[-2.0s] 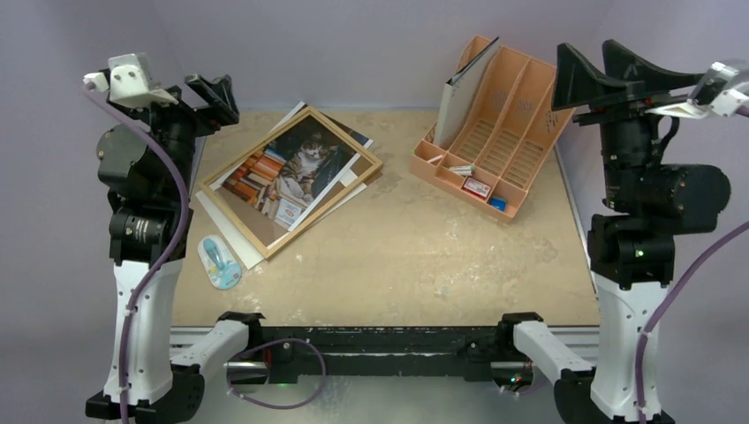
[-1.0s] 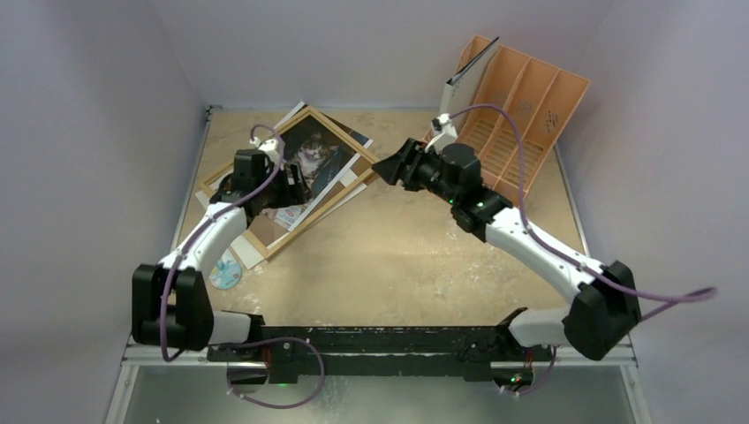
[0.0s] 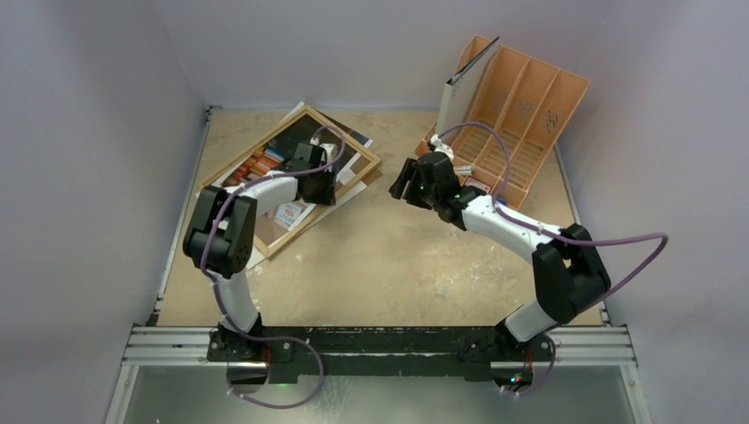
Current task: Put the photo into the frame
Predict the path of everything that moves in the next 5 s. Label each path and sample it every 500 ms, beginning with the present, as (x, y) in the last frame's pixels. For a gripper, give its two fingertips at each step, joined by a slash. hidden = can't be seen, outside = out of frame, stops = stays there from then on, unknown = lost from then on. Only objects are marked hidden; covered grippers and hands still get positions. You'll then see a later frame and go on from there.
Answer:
wooden picture frame: (288, 178) (280, 201) (281, 202) (281, 203) (281, 203) (281, 203) (278, 196) (299, 189) (336, 204) (341, 209) (345, 213)
orange desk organizer: (500, 126) (500, 126) (500, 126) (503, 119) (507, 110) stops
robot's left gripper: (326, 201)/(335, 202) (330, 204)/(335, 204) (329, 201)/(336, 202) (324, 195)/(339, 197) (323, 198)/(338, 199) (325, 206)/(335, 207) (328, 195)/(334, 196) (350, 176)/(355, 177) (392, 199)/(397, 200) (407, 215)/(414, 216) (338, 180)/(364, 179)
robot's right gripper: (392, 189)/(410, 194) (426, 195)/(446, 202) (458, 204)/(479, 214) (482, 199)/(503, 209) (514, 188)/(533, 200) (524, 175)/(542, 189) (503, 179)/(521, 193) (453, 195)/(471, 208) (442, 212)/(458, 223) (438, 227)/(454, 239) (399, 218)/(419, 225)

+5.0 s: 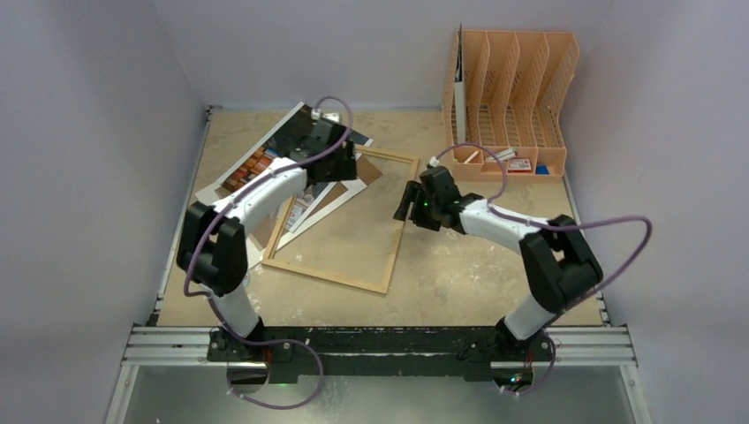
wooden picture frame: (345, 213) (345, 213) (365, 221) (382, 226) stops
robot's left gripper: (328, 176)/(354, 175) (287, 175)/(314, 170) (282, 175)/(308, 169) (279, 179)/(304, 172) (246, 195)/(275, 182) (234, 199)/(252, 189) (232, 215)/(244, 207) (238, 217)/(245, 212) (240, 218)/(244, 215) stops
robot's right gripper: (395, 217)/(416, 223) (387, 220)/(406, 222) (416, 235)/(427, 236) (435, 231)/(452, 231) (402, 180)/(423, 183) (310, 210)/(325, 215) (280, 239)/(295, 245) (276, 243)/(291, 249) (266, 246)/(281, 252) (262, 245)/(276, 253) (264, 241)/(274, 249)

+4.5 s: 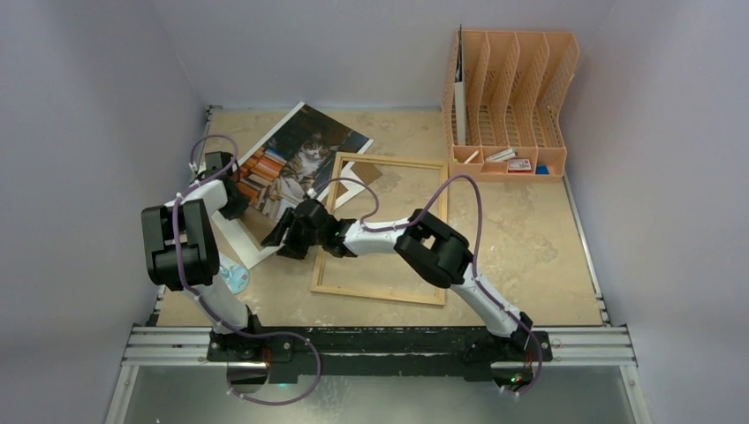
cat photo: (295, 165) (295, 165) (295, 165) (295, 165) (295, 165) (294, 165) (289, 167) (281, 168) (272, 165) (263, 162) (261, 162)
clear plastic sheet: (289, 183) (289, 183) (289, 183) (289, 183) (289, 183) (290, 183) (293, 184) (303, 189) (325, 197) (346, 204) (362, 219)
robot's left gripper: (242, 220)/(245, 218) (242, 220)/(245, 218) (242, 220)/(245, 218) (242, 220)/(245, 218) (242, 220)/(245, 218) (239, 222)/(241, 220) (221, 200)/(230, 194) (236, 206)/(251, 196) (242, 215)/(257, 205) (242, 215)/(257, 206) (253, 204)/(276, 194)
robot's right gripper: (262, 245)/(276, 253) (264, 240)/(274, 248) (262, 233)/(271, 243) (272, 237)/(278, 243) (267, 231)/(272, 236) (273, 238)/(273, 238) (281, 228)/(281, 228) (292, 221)/(292, 221) (317, 221)/(317, 221) (367, 203)/(367, 203) (404, 239)/(404, 239)

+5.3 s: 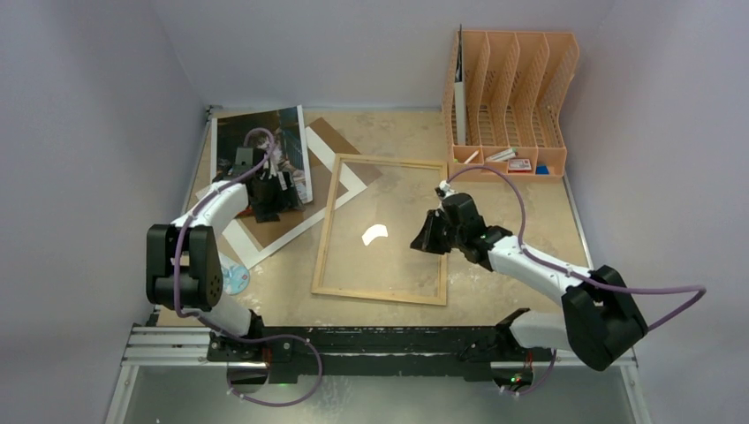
robot's left gripper: (280, 217)/(304, 207) (297, 229)/(315, 220) (302, 227)/(311, 222) (301, 228)/(309, 223) (300, 228)/(308, 224) (300, 228)/(307, 225) (300, 228)/(306, 225) (299, 228)/(306, 225) (294, 228)/(313, 219) (299, 226)/(322, 216) (310, 225)/(326, 219)
robot's right gripper: (412, 244)/(412, 244) (402, 246)/(406, 246) (391, 231)/(407, 233) (381, 211)/(398, 212) (376, 197)/(394, 195) (380, 200)/(399, 192) (374, 186)/(386, 182) (386, 196)/(386, 196) (409, 221)/(409, 221) (419, 218)/(419, 218) (417, 224)/(417, 224)

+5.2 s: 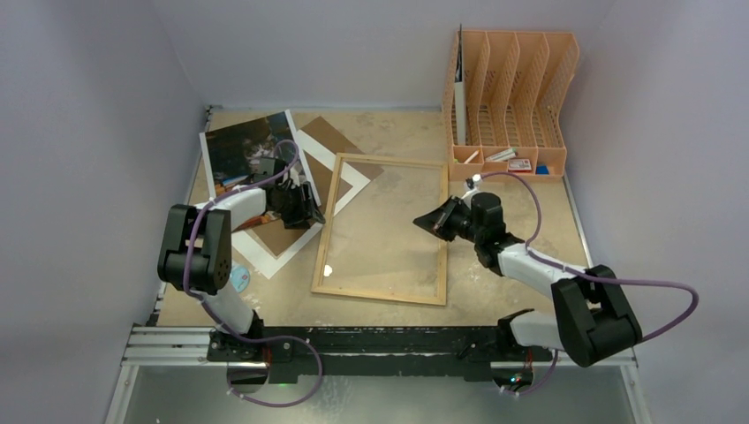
robot's left gripper: (311, 225)/(325, 220) (311, 225)/(323, 221) (311, 225)/(322, 221) (311, 225)/(322, 221) (311, 225)/(322, 221) (316, 222)/(327, 218) (315, 222)/(324, 218) (314, 223)/(323, 219) (312, 222)/(321, 219) (301, 220)/(309, 217) (301, 220)/(310, 217)
robot's right gripper: (414, 221)/(414, 221) (408, 218)/(408, 218) (407, 220)/(407, 221) (403, 215)/(420, 223) (415, 215)/(421, 218) (413, 212)/(413, 212) (410, 207)/(410, 207) (404, 195)/(404, 195) (399, 193)/(399, 193) (405, 228)/(406, 229) (404, 226)/(415, 235)

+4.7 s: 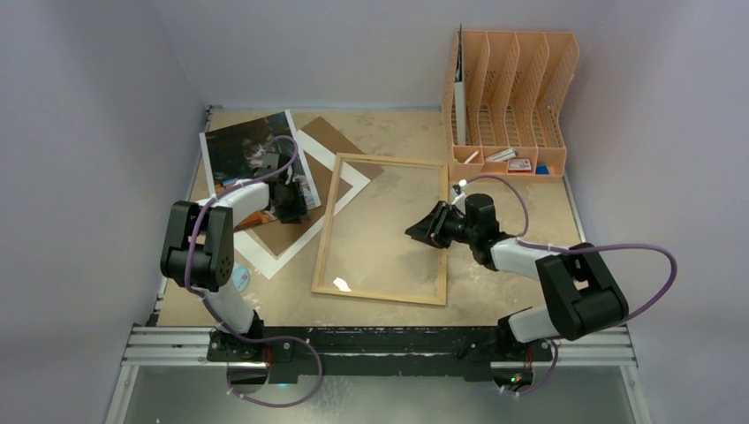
robot's left gripper: (301, 220)/(310, 217) (301, 220)/(310, 217) (307, 220)/(318, 217) (315, 218)/(327, 213) (316, 220)/(328, 214) (317, 220)/(329, 215) (317, 220)/(329, 215) stops
robot's right gripper: (406, 231)/(410, 234) (407, 224)/(413, 228) (416, 222)/(416, 222) (419, 229)/(419, 229) (420, 225)/(420, 225) (420, 226)/(420, 226) (419, 227)/(419, 227) (417, 229)/(418, 229) stops

